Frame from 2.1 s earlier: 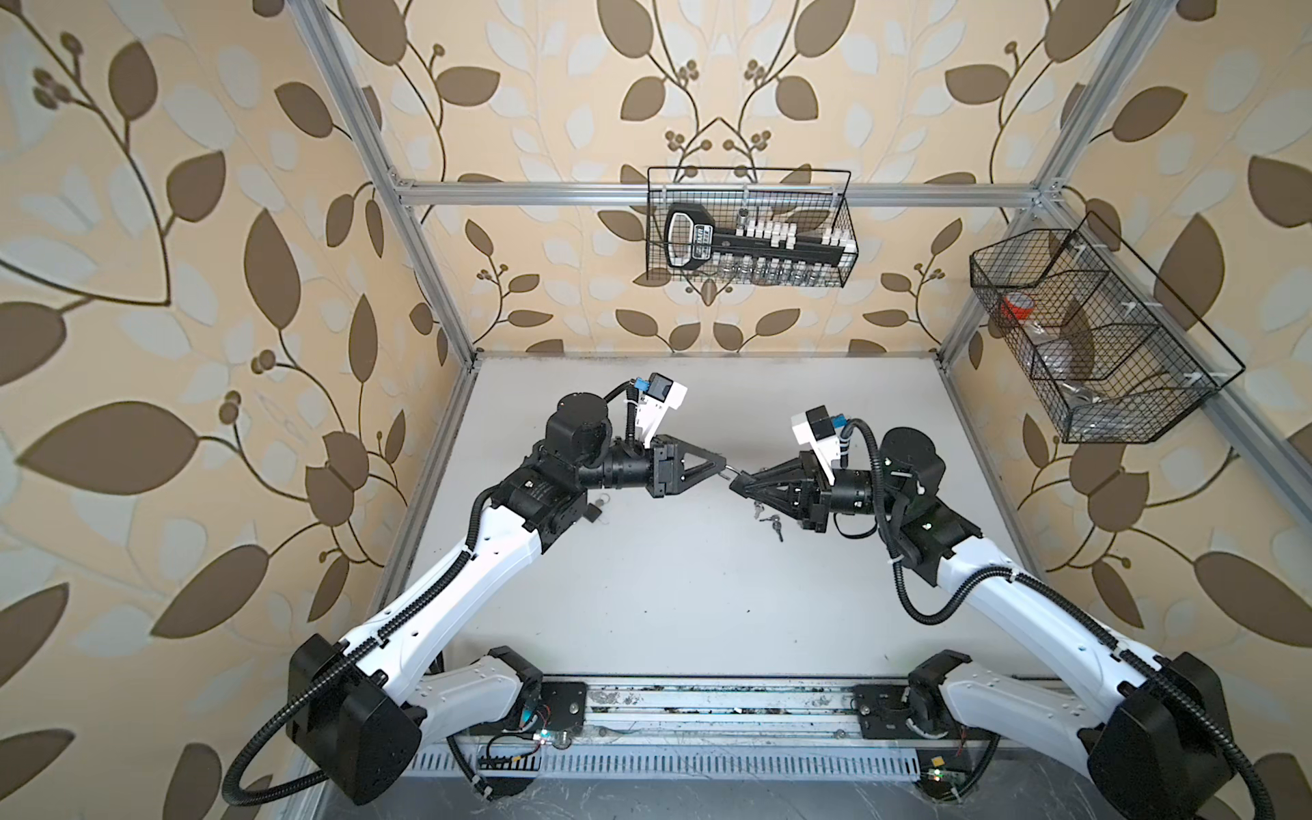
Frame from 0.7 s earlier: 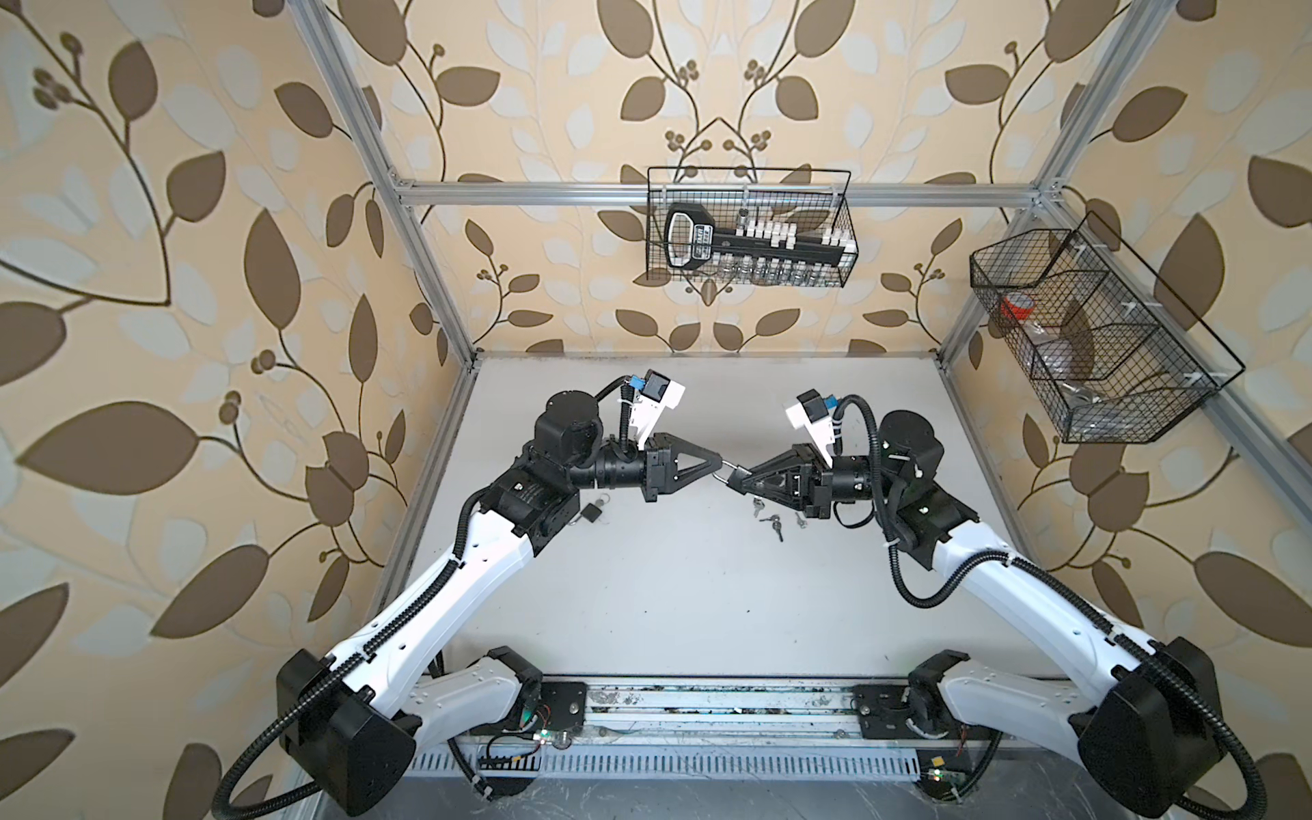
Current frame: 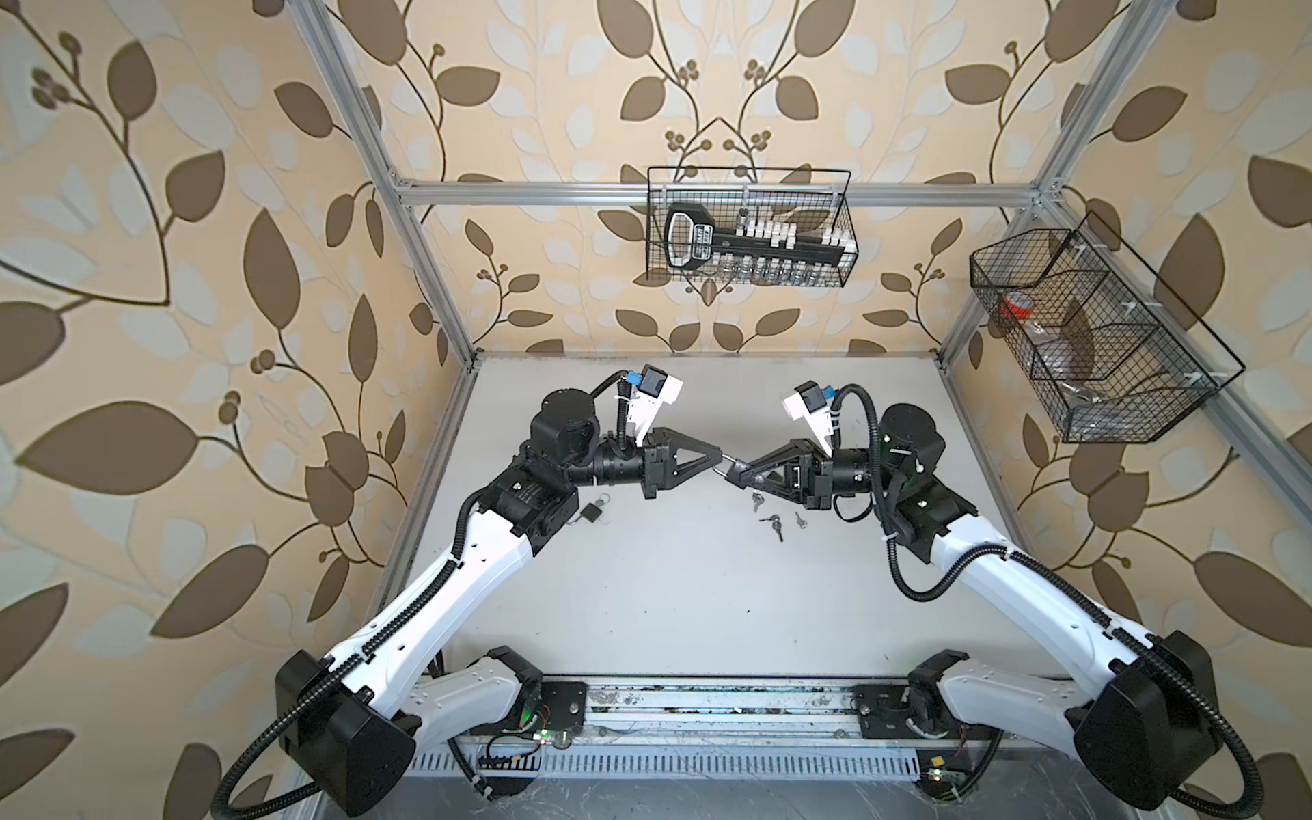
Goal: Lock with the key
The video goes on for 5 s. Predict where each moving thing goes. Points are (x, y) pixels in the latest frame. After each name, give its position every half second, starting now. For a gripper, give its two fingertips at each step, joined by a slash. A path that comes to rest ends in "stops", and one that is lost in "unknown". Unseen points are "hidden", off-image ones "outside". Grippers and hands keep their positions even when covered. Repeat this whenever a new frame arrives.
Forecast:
small keys on a ring: (756, 496) (757, 494) (760, 493) (766, 497) (764, 501) (763, 504) (763, 508) (745, 498) (733, 488) stops
left gripper: (724, 453)/(724, 457) (727, 454)/(727, 458) (727, 456)/(729, 463) (716, 462)/(729, 479) (727, 468)/(736, 483) (732, 471)/(736, 482) (734, 474)/(734, 480) (721, 472)/(721, 478) (712, 467)/(712, 473) stops

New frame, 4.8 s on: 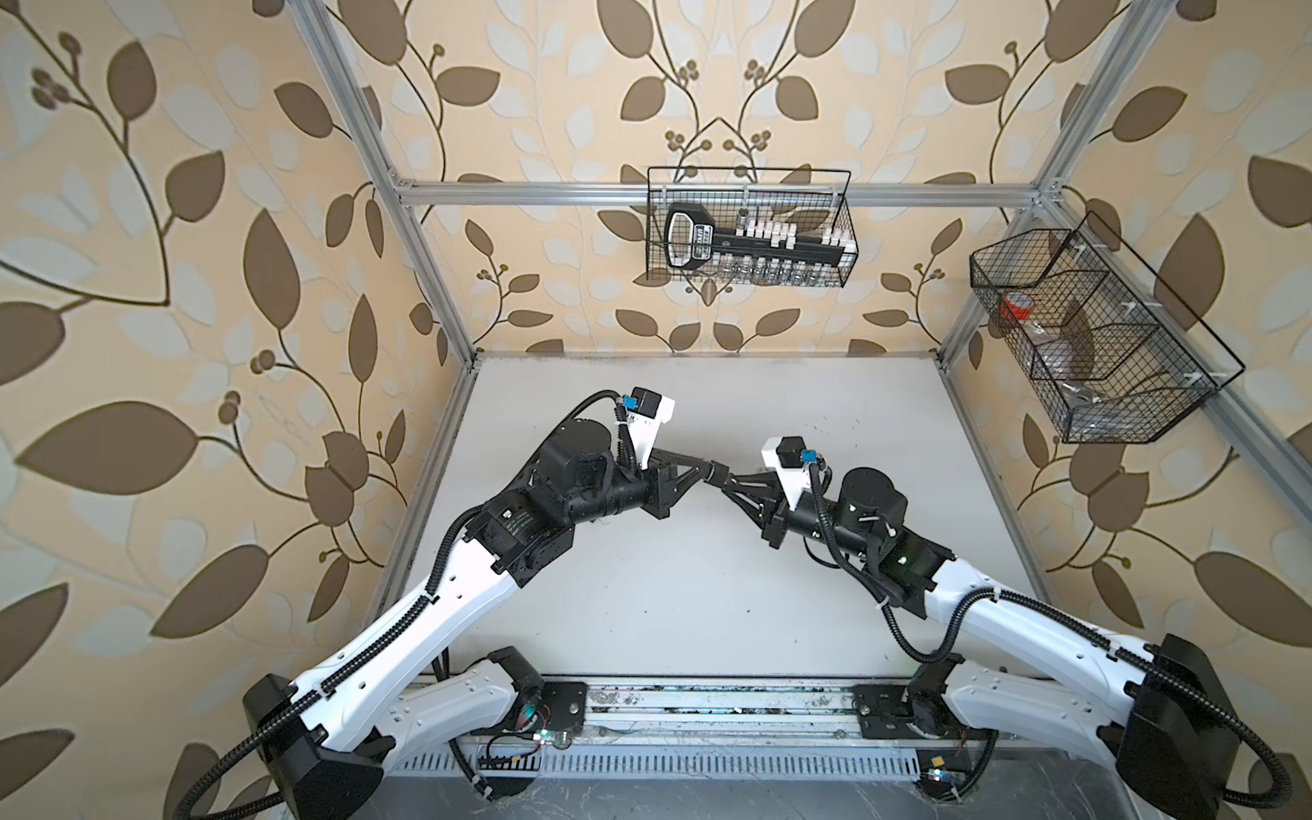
black padlock: (713, 471) (711, 471) (697, 471) (691, 492) (666, 500) (644, 488) stops
small keys on a ring: (730, 486) (735, 486) (750, 498) (765, 523) (756, 539) (734, 545) (730, 541) (733, 535) stops
left gripper: (709, 465)/(709, 471) (707, 465)/(707, 471) (695, 465)/(693, 471) (689, 484)/(685, 492) (666, 494)/(662, 500) (644, 482)/(640, 488) stops
right gripper: (728, 480)/(722, 488) (731, 485)/(727, 491) (748, 490)/(746, 496) (765, 512)/(763, 519) (754, 535)/(752, 541) (732, 539)/(732, 545) (730, 535)/(732, 541) (732, 529)/(734, 535) (734, 525)/(738, 538) (734, 519)/(742, 542) (732, 514)/(744, 542)

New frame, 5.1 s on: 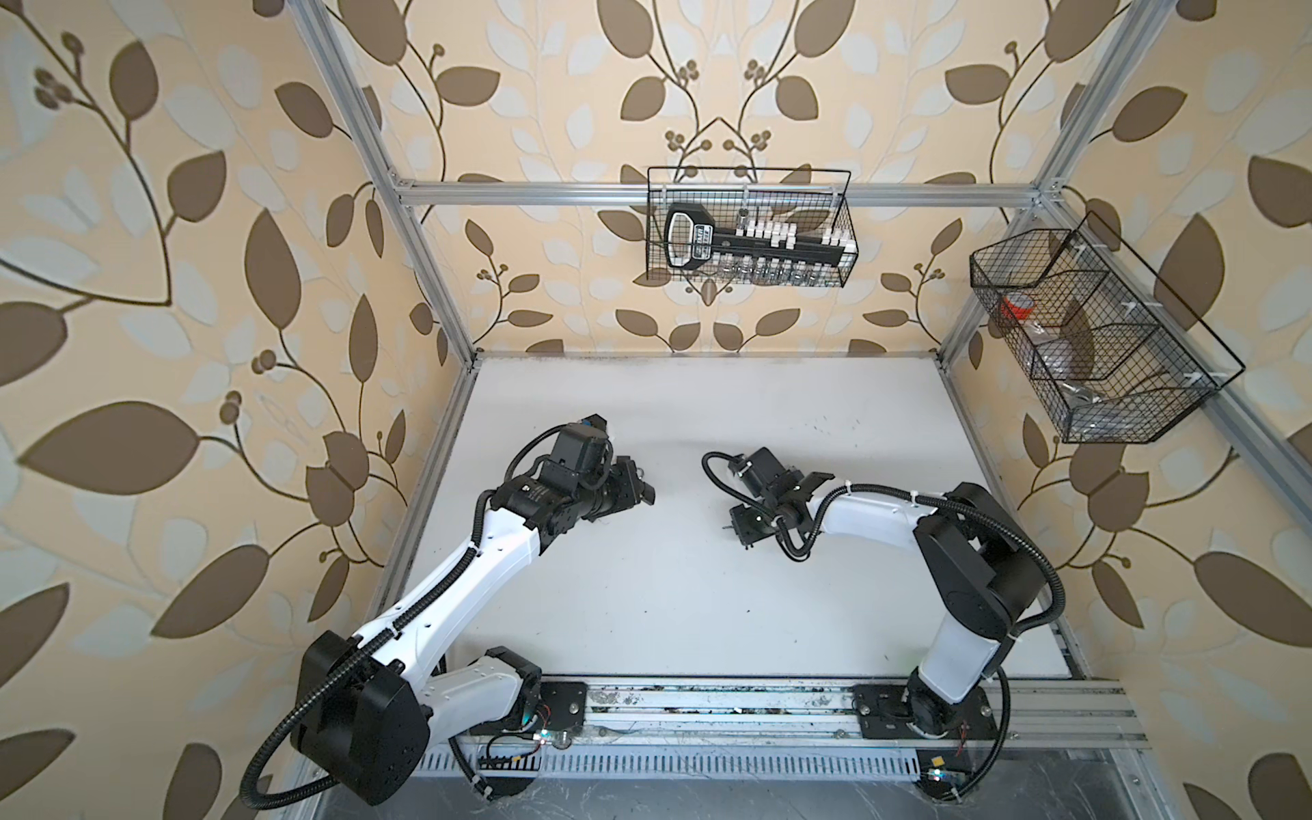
black padlock: (646, 492) (668, 495) (699, 499) (717, 501) (725, 503) (734, 504) (736, 504) hidden hidden (738, 482) (736, 482)
left gripper: (646, 486)/(642, 492) (668, 487)/(664, 493) (697, 489)/(695, 495) (715, 490)/(713, 496) (723, 490)/(721, 496) (732, 490)/(730, 496) (715, 475)/(717, 484) (670, 461)/(679, 472) (644, 469)/(654, 484) stops
right gripper: (732, 512)/(744, 541) (749, 496)/(747, 524) (772, 475)/(751, 500) (772, 474)/(747, 494) (756, 486)/(739, 502) (741, 498)/(731, 509) (740, 499)/(734, 506) (749, 491)/(744, 498) (751, 484)/(747, 493) (742, 481)/(739, 489) (736, 478)/(734, 488)

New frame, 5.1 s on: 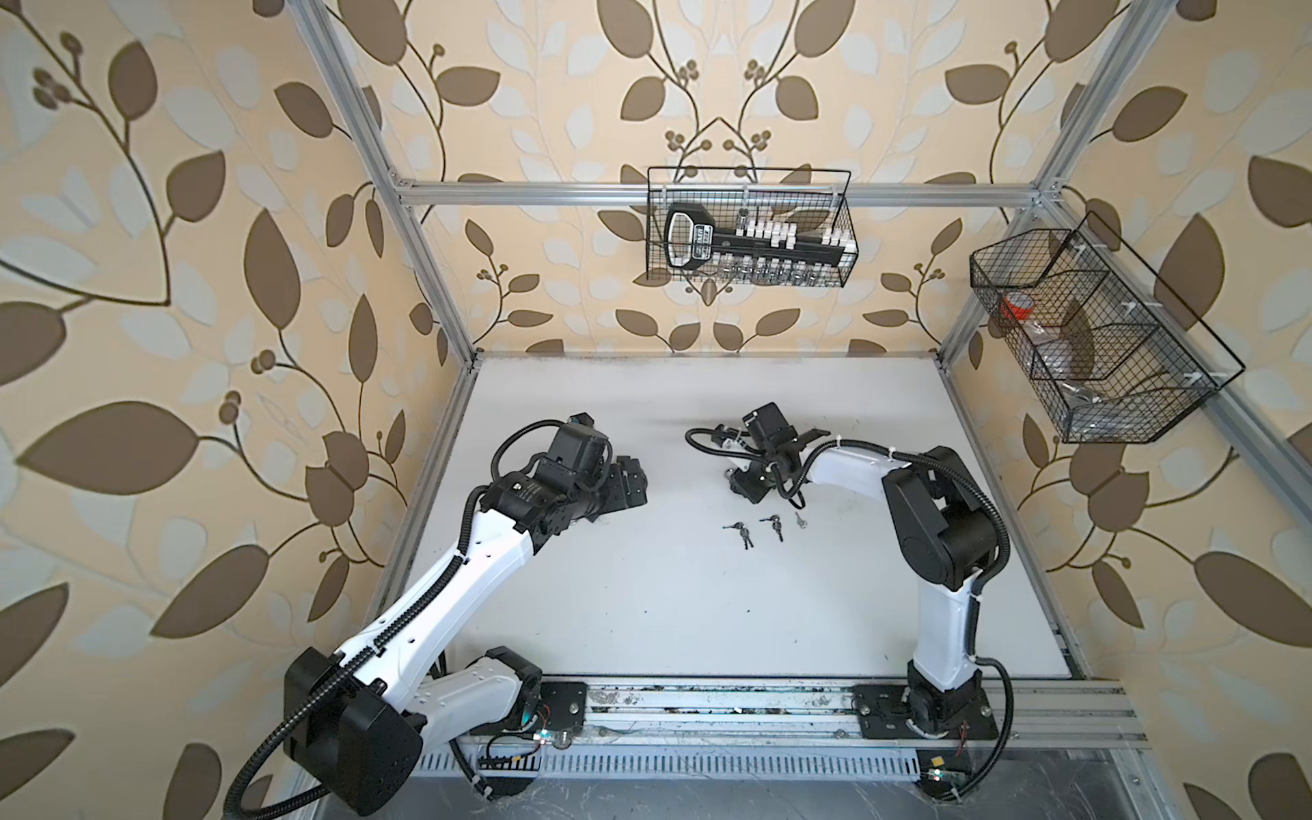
black padlock with key: (588, 512) (588, 512) (588, 512) (588, 512) (588, 512) (588, 512) (589, 515) (590, 518) (630, 525) (690, 510) (721, 504)
left gripper: (636, 463)/(646, 488) (636, 463)/(646, 488) (588, 439)/(607, 463) (531, 433)/(559, 456) (523, 438)/(551, 459) (526, 440)/(554, 461) (526, 441)/(555, 461) (525, 443)/(554, 459) (517, 444)/(544, 453) (567, 438)/(596, 447) (646, 450)/(667, 459)
right gripper: (736, 478)/(734, 488) (738, 474)/(732, 490) (693, 463)/(679, 480) (603, 500)/(592, 516) (577, 501)/(562, 519) (583, 505)/(570, 526) (588, 510)/(579, 528) (592, 515)/(587, 527) (629, 523)/(625, 534) (688, 512)/(684, 522) (721, 506)/(718, 517)

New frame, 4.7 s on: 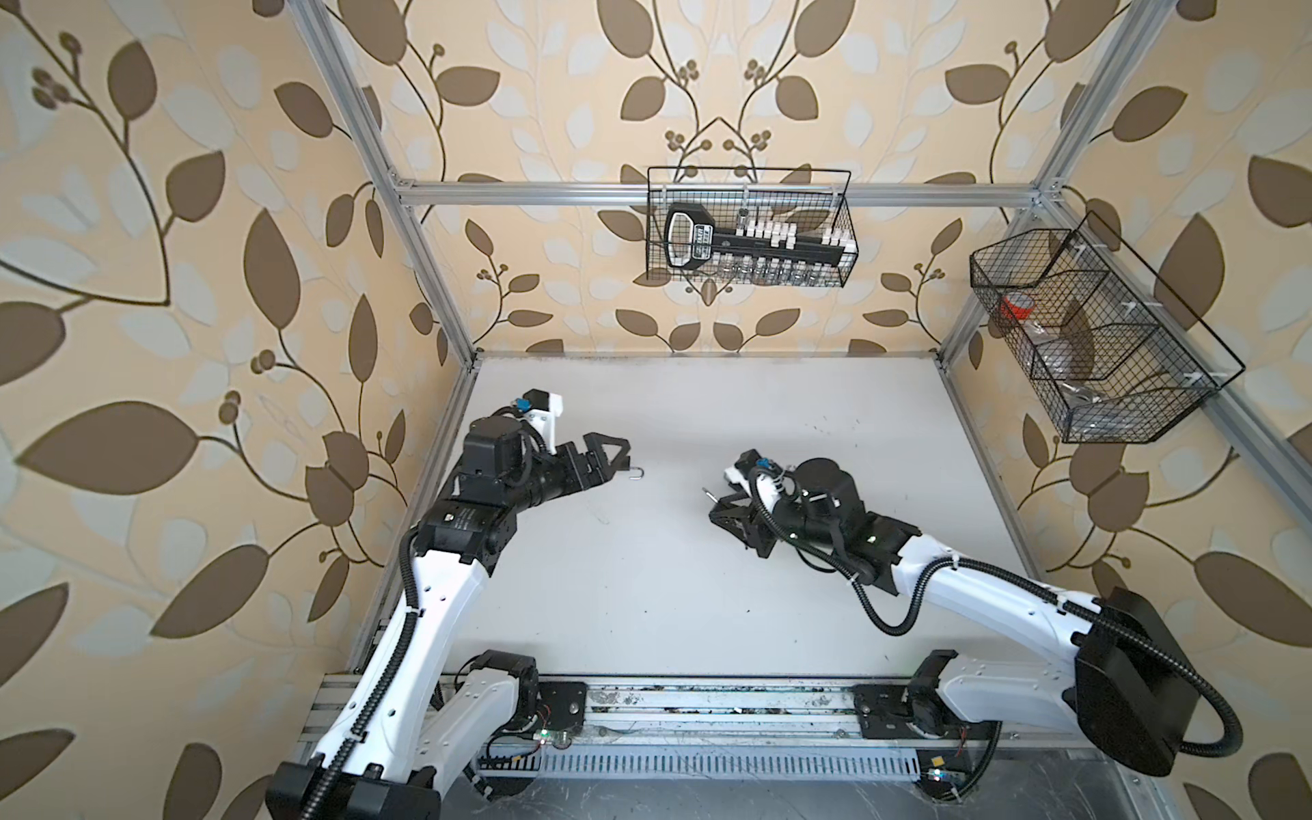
black padlock with key: (718, 504) (724, 504) (729, 504) (730, 503) (730, 500) (730, 498) (731, 495) (733, 487) (732, 473) stops
left gripper: (599, 435)/(629, 445) (678, 461)/(692, 469) (716, 479)/(721, 489) (723, 485)/(727, 494) (724, 486)/(726, 494) (724, 488)/(724, 494) (724, 485)/(724, 489) (725, 477)/(725, 483) (727, 459)/(727, 465) stops
right gripper: (715, 508)/(711, 519) (725, 505)/(723, 515) (728, 504)/(726, 515) (728, 503)/(726, 513) (728, 500)/(728, 510) (730, 496)/(730, 510) (734, 490)/(733, 509) (741, 481)/(741, 507) (747, 470)/(742, 498) (740, 464)/(732, 486) (735, 467)/(730, 480)

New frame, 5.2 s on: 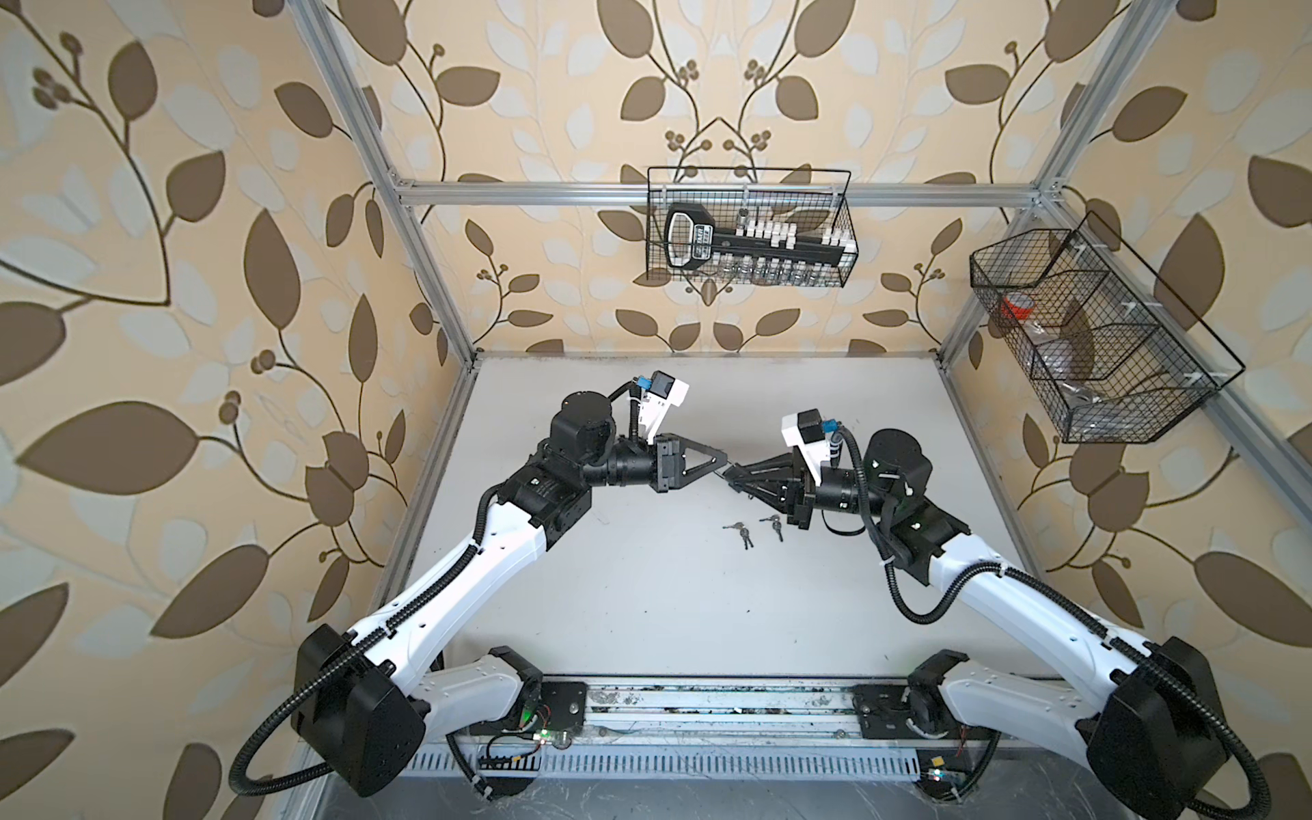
right gripper: (734, 469)/(730, 478) (737, 469)/(734, 477) (740, 469)/(737, 476) (740, 468)/(738, 474) (743, 467)/(740, 474) (748, 468)/(743, 477) (756, 467)/(746, 486) (762, 464)/(744, 497) (738, 465)/(722, 491) (731, 464)/(722, 482) (725, 467)/(722, 476)

